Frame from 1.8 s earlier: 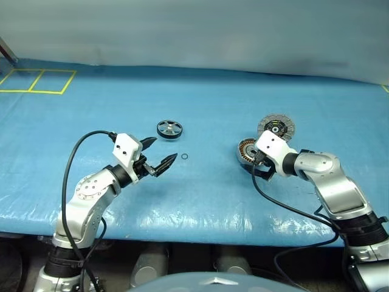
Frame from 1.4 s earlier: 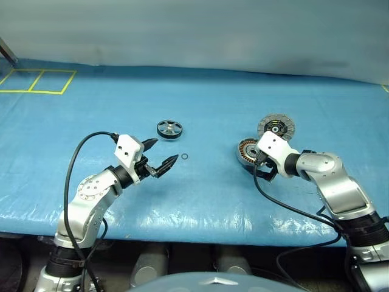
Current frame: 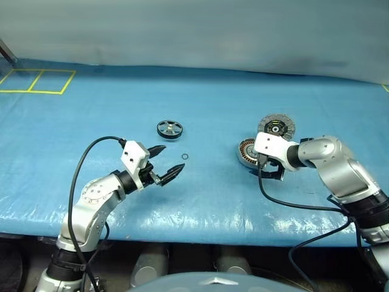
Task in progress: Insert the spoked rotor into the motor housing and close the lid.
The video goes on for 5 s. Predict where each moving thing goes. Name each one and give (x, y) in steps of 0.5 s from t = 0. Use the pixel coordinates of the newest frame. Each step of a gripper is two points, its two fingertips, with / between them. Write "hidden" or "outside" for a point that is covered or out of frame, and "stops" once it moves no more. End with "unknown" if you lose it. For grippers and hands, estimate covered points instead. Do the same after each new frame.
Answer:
round motor housing: (252, 153) (252, 153) (243, 157) (224, 164) (213, 169) (202, 174) stops
round hinged lid: (276, 129) (276, 129) (266, 133) (243, 138) (228, 140) (213, 143) stops
left gripper: (166, 147)/(185, 164) (168, 147)/(186, 165) (167, 151)/(186, 169) (163, 155)/(182, 172) (164, 156)/(183, 174) (166, 158)/(184, 175) (164, 154)/(181, 170) (170, 150)/(183, 163) (176, 150)/(185, 159) (179, 153)/(185, 161) (178, 157)/(183, 163)
right gripper: (249, 172)/(258, 150) (249, 174)/(258, 152) (241, 170)/(246, 155) (221, 178)/(227, 160) (210, 184)/(216, 163) (198, 189)/(206, 165) (209, 181)/(219, 158) (222, 183)/(234, 162) (224, 186)/(237, 166) (222, 188)/(236, 168) (220, 187)/(234, 168)

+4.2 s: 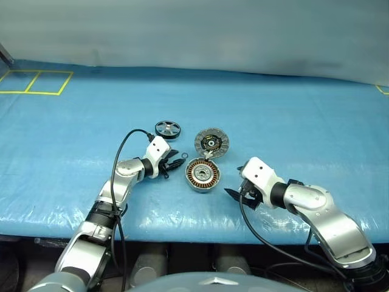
small black ring: (184, 156) (182, 158) (179, 161) (179, 161) (194, 169) (202, 173) stops
left gripper: (179, 151)/(186, 159) (178, 155)/(184, 161) (178, 158)/(182, 163) (180, 158)/(183, 163) (194, 165)/(196, 172) (202, 168)/(204, 176) (205, 164)/(207, 173) (206, 161)/(209, 169) (207, 167)/(209, 171) (207, 161)/(208, 165) (206, 153)/(208, 157)
right gripper: (224, 189)/(237, 168) (221, 187)/(235, 168) (219, 186)/(233, 168) (217, 188)/(231, 171) (216, 193)/(229, 175) stops

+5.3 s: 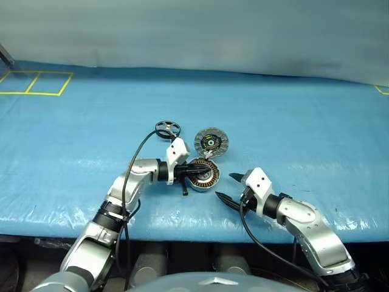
left gripper: (208, 166)/(211, 170) (206, 169)/(208, 173) (208, 173)/(210, 178) (204, 161)/(206, 165) (205, 169)/(207, 173) (197, 159)/(199, 163) (187, 146)/(190, 148) (170, 137)/(171, 140) (162, 125)/(168, 134) (162, 124)/(167, 132) (161, 124)/(165, 130)
right gripper: (215, 192)/(229, 175) (216, 190)/(230, 174) (216, 190)/(230, 173) (215, 189)/(230, 172) (215, 189)/(230, 172) (214, 188)/(228, 171) (212, 187)/(226, 170) (213, 189)/(226, 170) (211, 186)/(224, 164) (210, 188)/(222, 166) (208, 190)/(221, 167)

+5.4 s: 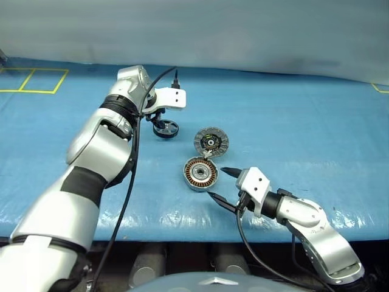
spoked rotor: (166, 129) (165, 130) (164, 133) (157, 134) (155, 144) (173, 149) (190, 159) (196, 159) (196, 160) (200, 163) (203, 166)
left gripper: (161, 123)/(163, 128) (163, 127)/(162, 132) (163, 130)/(160, 135) (156, 131)/(155, 136) (155, 140)/(154, 147) (173, 142)/(170, 152) (189, 151)/(186, 162) (196, 151)/(192, 161) (195, 152)/(192, 162) (196, 152)/(192, 164) (197, 152)/(192, 166)
right gripper: (207, 192)/(220, 169) (208, 194)/(222, 171) (209, 192)/(223, 170) (216, 183)/(232, 163) (220, 185)/(236, 168) (213, 190)/(229, 172) (210, 193)/(224, 175) (211, 191)/(226, 174) (212, 191)/(228, 173) stops

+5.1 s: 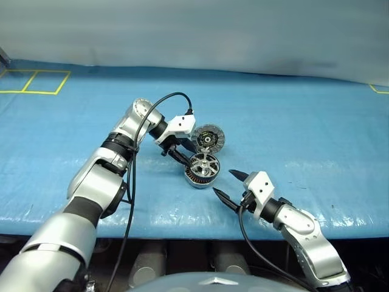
round hinged lid: (207, 139) (207, 139) (208, 139) (206, 139) (205, 140) (205, 142) (205, 142) (203, 142) (202, 142) (198, 151) (194, 170)
spoked rotor: (204, 166) (201, 169) (201, 170) (200, 170) (199, 170) (199, 172) (198, 172) (197, 172) (196, 173) (194, 173) hidden
left gripper: (198, 152)/(192, 166) (196, 147)/(191, 162) (188, 158)/(189, 172) (183, 160)/(186, 174) (184, 161)/(187, 176) (184, 162)/(188, 176) (184, 161)/(189, 175) (182, 158)/(187, 171) (181, 156)/(186, 168) (173, 148)/(181, 159) (165, 147)/(172, 156)
right gripper: (213, 187)/(229, 170) (213, 187)/(229, 170) (208, 172)/(222, 155) (197, 170)/(204, 160) (190, 168)/(197, 160) (192, 167)/(206, 159) (202, 149)/(207, 143) (204, 140)/(204, 132) (207, 130)/(201, 122) (197, 143)/(196, 139) (188, 173)/(189, 169)

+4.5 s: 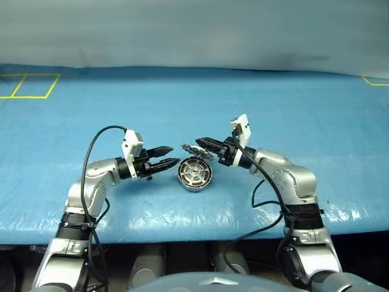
round hinged lid: (198, 151) (194, 170) (194, 170) (195, 171) (193, 172) (196, 171) (198, 174) stops
left gripper: (173, 148)/(181, 159) (165, 147)/(172, 156) (176, 158)/(181, 169) (174, 160)/(179, 171) (174, 161)/(180, 173) (174, 161)/(180, 172) (173, 162)/(179, 174) (176, 165)/(181, 176) stops
right gripper: (197, 143)/(196, 139) (188, 173)/(189, 169) (187, 173)/(188, 170) (182, 171)/(195, 159) (178, 176)/(194, 159) (182, 172)/(196, 158) (186, 176)/(198, 160) (184, 178)/(194, 160) (186, 177)/(196, 161) stops

